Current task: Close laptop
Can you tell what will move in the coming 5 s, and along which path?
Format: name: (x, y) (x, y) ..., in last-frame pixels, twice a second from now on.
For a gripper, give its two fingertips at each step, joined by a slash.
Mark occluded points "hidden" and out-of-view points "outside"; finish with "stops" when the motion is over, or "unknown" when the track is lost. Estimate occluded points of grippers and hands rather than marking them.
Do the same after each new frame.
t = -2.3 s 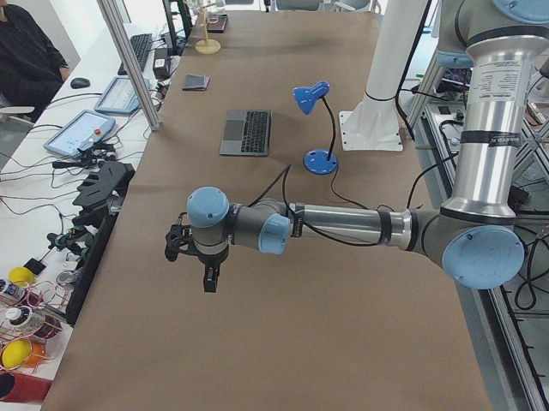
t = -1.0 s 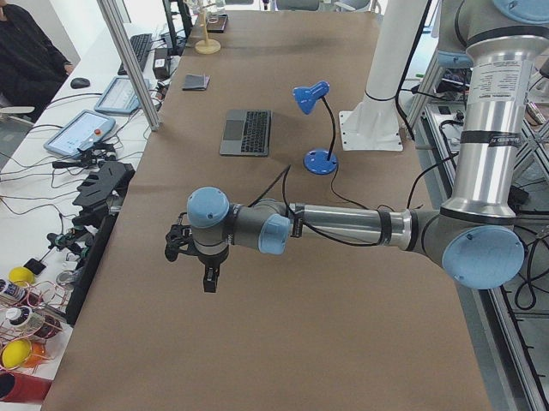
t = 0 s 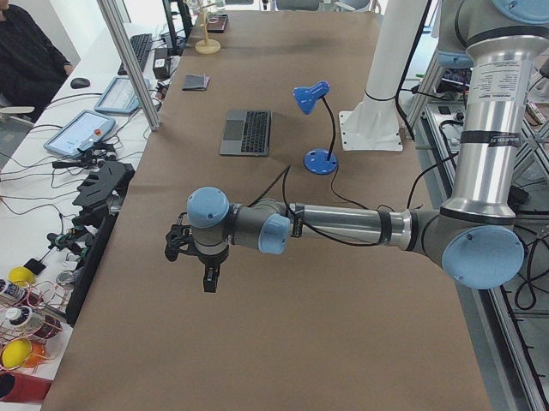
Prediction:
left gripper: (210, 292)/(210, 289) (210, 292)/(210, 289) (209, 291)/(209, 289) (208, 290)/(209, 288) (207, 288)/(207, 286) (206, 280)/(207, 278) (211, 235)/(212, 233) (217, 190)/(217, 188) (232, 168)/(232, 166) (247, 151)/(247, 150) (258, 145)/(258, 144)
right gripper: outside outside outside outside outside outside outside (245, 33)/(245, 33) (260, 46)/(260, 45) (276, 60)/(276, 59) (283, 70)/(283, 69)

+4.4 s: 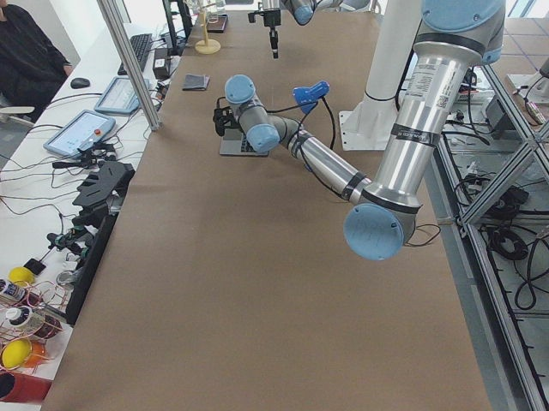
left gripper: (245, 152)/(245, 151) (257, 146)/(257, 144) (268, 140)/(268, 138) (277, 134)/(277, 132) (273, 130)/(273, 128) (265, 127)/(265, 125) (250, 126)/(250, 124) (238, 131)/(238, 129) (232, 139)/(232, 137) (230, 143)/(230, 141) (228, 143)/(228, 141)
right gripper: (275, 58)/(275, 57) (282, 68)/(282, 67) (288, 78)/(288, 77) (292, 86)/(292, 85) (281, 84)/(281, 83) (270, 83)/(270, 83) (259, 86)/(259, 86) (248, 95)/(248, 94) (240, 107)/(240, 106) (235, 112)/(235, 111) (230, 102)/(230, 101)

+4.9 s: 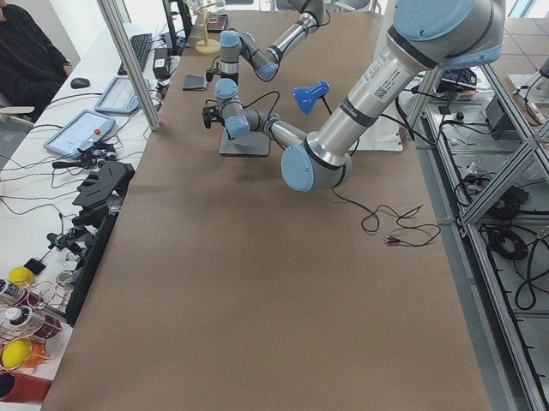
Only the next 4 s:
left gripper: (231, 140)/(231, 139) (219, 149)/(219, 148) (208, 158)/(208, 157) (203, 188)/(203, 186) (207, 226)/(208, 224) (216, 265)/(217, 263) (224, 294)/(224, 292) (227, 300)/(227, 297) (231, 306)/(231, 303)
right gripper: (232, 109)/(232, 108) (226, 85)/(226, 84) (220, 62)/(220, 61) (226, 34)/(226, 33) outside outside outside outside outside

